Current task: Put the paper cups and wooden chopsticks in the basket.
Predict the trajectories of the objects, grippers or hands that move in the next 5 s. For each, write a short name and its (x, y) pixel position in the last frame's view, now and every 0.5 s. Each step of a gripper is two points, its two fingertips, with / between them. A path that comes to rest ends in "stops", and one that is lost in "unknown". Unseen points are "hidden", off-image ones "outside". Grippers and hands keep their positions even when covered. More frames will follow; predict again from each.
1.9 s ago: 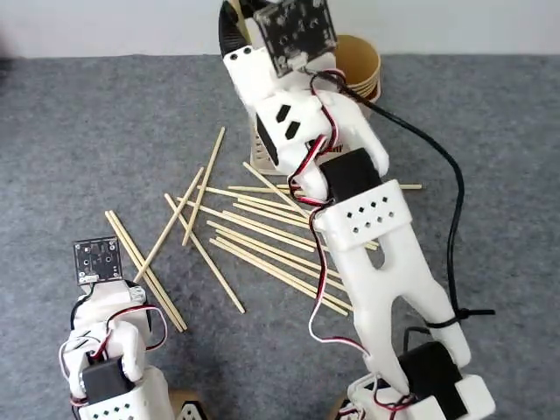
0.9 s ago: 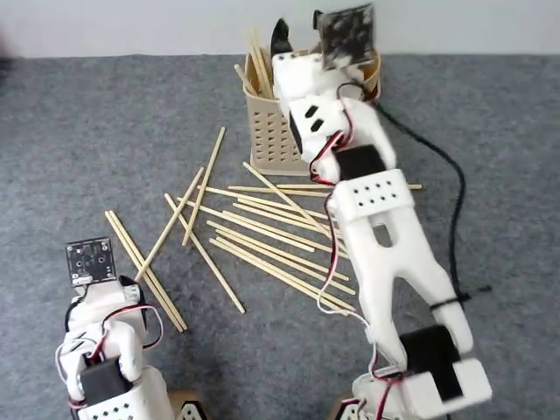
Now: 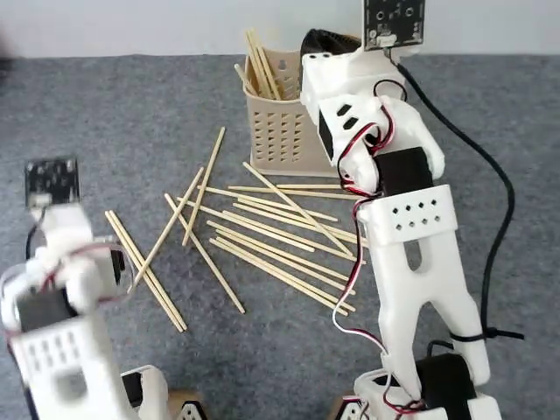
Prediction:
wooden chopstick: (143, 271) (143, 271) (143, 271) (138, 271) (125, 271) stops
wooden chopstick: (149, 270) (149, 270) (149, 270) (143, 269) (129, 267) (125, 268) (128, 269) (131, 270) stops
left gripper: (95, 255)/(121, 252) (100, 242)/(129, 238) (111, 246)/(140, 240) (116, 236)/(140, 231) (113, 211)/(130, 208) (111, 211)/(129, 209) (110, 228)/(134, 226) (111, 242)/(137, 240) (118, 240)/(137, 240) stops
right gripper: (310, 33)/(318, 31) (306, 25)/(314, 22) (304, 25)/(312, 22) (313, 20)/(322, 17) (337, 8)/(346, 5) (350, 2)/(358, 0) (355, 1)/(363, 0) stops

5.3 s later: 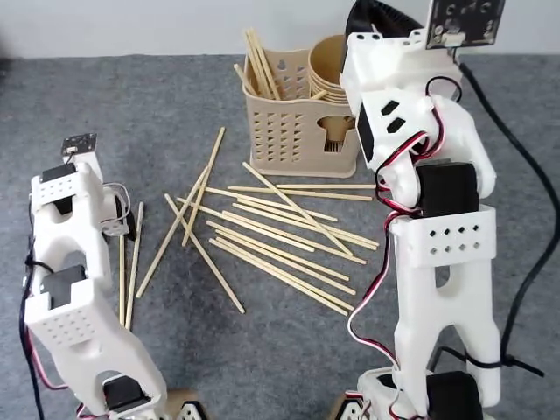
wooden chopstick: (123, 270) (130, 218) (138, 167) (168, 74) (223, 53) (252, 62) (258, 81) (261, 93) (264, 105) stops
left gripper: (116, 240)/(133, 239) (125, 193)/(139, 193) (134, 147)/(144, 146) (155, 51)/(164, 50) (201, 14)/(209, 14) (219, 8)/(245, 4) (195, 54)/(231, 47) (155, 121)/(188, 115) (115, 187)/(145, 184) (123, 225)/(150, 223) (130, 227)/(153, 224)
right gripper: (358, 0)/(367, 0) (367, 0)/(376, 0) (376, 0)/(386, 0) (385, 0)/(395, 0) (405, 0)/(415, 0) (415, 0)/(425, 0) stops

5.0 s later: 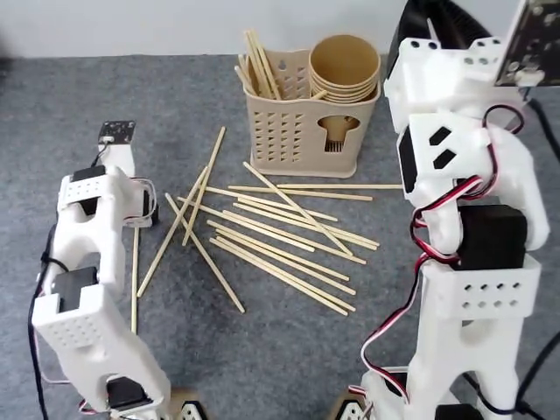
wooden chopstick: (136, 275) (135, 235) (134, 194) (180, 133) (226, 72) (254, 68) (266, 94) stops
wooden chopstick: (204, 186) (205, 187) (207, 188) (212, 189) (217, 190) (219, 190) (219, 190) (219, 190) (218, 190) (213, 188) (202, 186)
left gripper: (130, 227)/(153, 224) (129, 186)/(145, 185) (128, 145)/(136, 145) (156, 85)/(166, 85) (185, 24)/(195, 24) (190, 0)/(209, 0) (174, 20)/(205, 20) (150, 113)/(185, 114) (178, 165)/(211, 168) (191, 192)/(217, 195) (202, 194)/(213, 198)

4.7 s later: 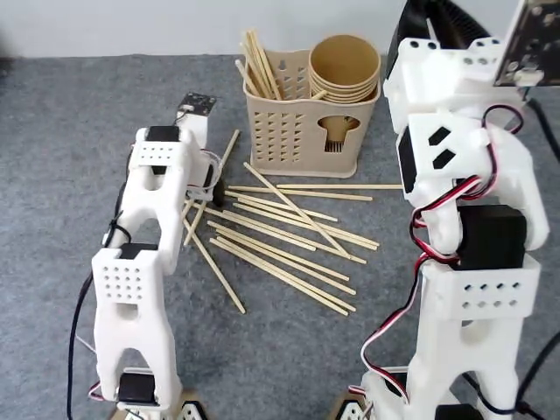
wooden chopstick: (175, 231) (175, 224) (167, 187) (192, 166) (231, 195) stops
wooden chopstick: (211, 187) (198, 177) (184, 132) (174, 73) (196, 34) (233, 14) (238, 56) (224, 141) (209, 227) stops
left gripper: (196, 202)/(220, 206) (197, 184)/(208, 188) (181, 148)/(190, 151) (170, 96)/(179, 97) (192, 45)/(202, 44) (230, 19)/(240, 16) (239, 35)/(251, 30) (230, 49)/(248, 42) (220, 63)/(246, 54) (70, 75)/(102, 65) (13, 125)/(46, 113)
right gripper: (416, 0)/(426, 0) (416, 0)/(426, 0) (416, 0)/(426, 0) (416, 0)/(426, 0) (416, 0)/(426, 0) (416, 0)/(427, 0) (417, 0)/(428, 0) (416, 0)/(427, 0) (416, 0)/(426, 0) (370, 30)/(380, 28) (322, 119)/(333, 114)

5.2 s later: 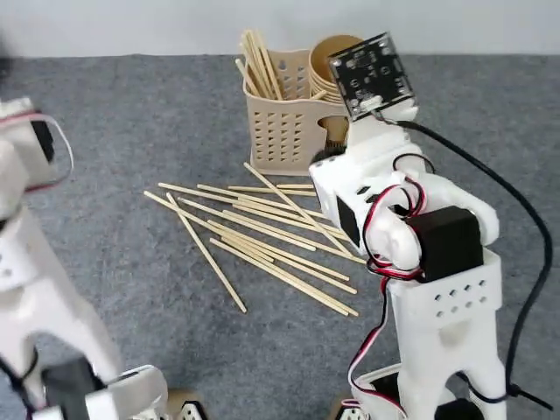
wooden chopstick: (209, 227) (209, 227) (209, 227) (215, 223) (223, 218) (228, 215) (236, 217) (233, 196) (205, 121) (227, 31) (269, 45)
wooden chopstick: (278, 276) (278, 276) (278, 276) (278, 283) (278, 291) (278, 293) (283, 281) (279, 259) (234, 237) stops
wooden chopstick: (290, 276) (290, 276) (290, 276) (288, 279) (286, 282) (286, 281) (283, 269) (273, 242) (237, 172) hidden hidden
wooden chopstick: (278, 251) (278, 251) (278, 251) (274, 255) (269, 260) (267, 259) (265, 247) (253, 218) (217, 139) (235, 45) (273, 58)
wooden chopstick: (308, 222) (308, 222) (308, 222) (308, 222) (308, 222) (309, 223) (320, 222) (330, 219) stops
left gripper: (13, 156)/(46, 144) (38, 258)/(67, 248) (71, 302)/(95, 294) (85, 312)/(106, 305) (93, 314)/(113, 308) stops
right gripper: (315, 161)/(328, 155) (284, 223)/(302, 215) (251, 249)/(271, 236) (244, 254)/(261, 242) (244, 254)/(256, 245) (245, 251)/(255, 244) (246, 237)/(255, 230) (238, 207)/(247, 200) (205, 132)/(215, 125) (217, 22)/(228, 21) (254, 0)/(274, 0)

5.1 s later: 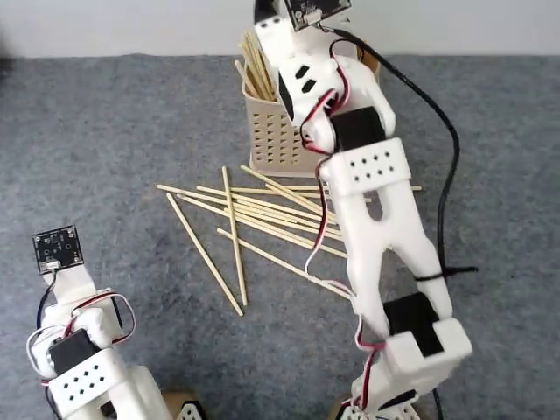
wooden chopstick: (277, 52) (271, 82) hidden (270, 87) stops
wooden chopstick: (235, 235) (237, 235) (237, 235) (237, 235) (237, 235) (238, 235) (234, 237) (216, 245) (214, 246) stops
wooden chopstick: (281, 66) hidden hidden (277, 98) stops
wooden chopstick: (294, 237) (294, 237) (294, 237) (294, 237) (294, 237) (293, 240) (286, 251) stops
right gripper: (262, 0)/(284, 0) (240, 45)/(271, 35) (251, 138)/(280, 125) (248, 215)/(272, 201) (243, 236)/(265, 222) (244, 227)/(262, 215) (250, 221)/(260, 214) (253, 209)/(265, 201) (245, 224)/(262, 213) (237, 240)/(258, 225) (247, 232)/(258, 223)

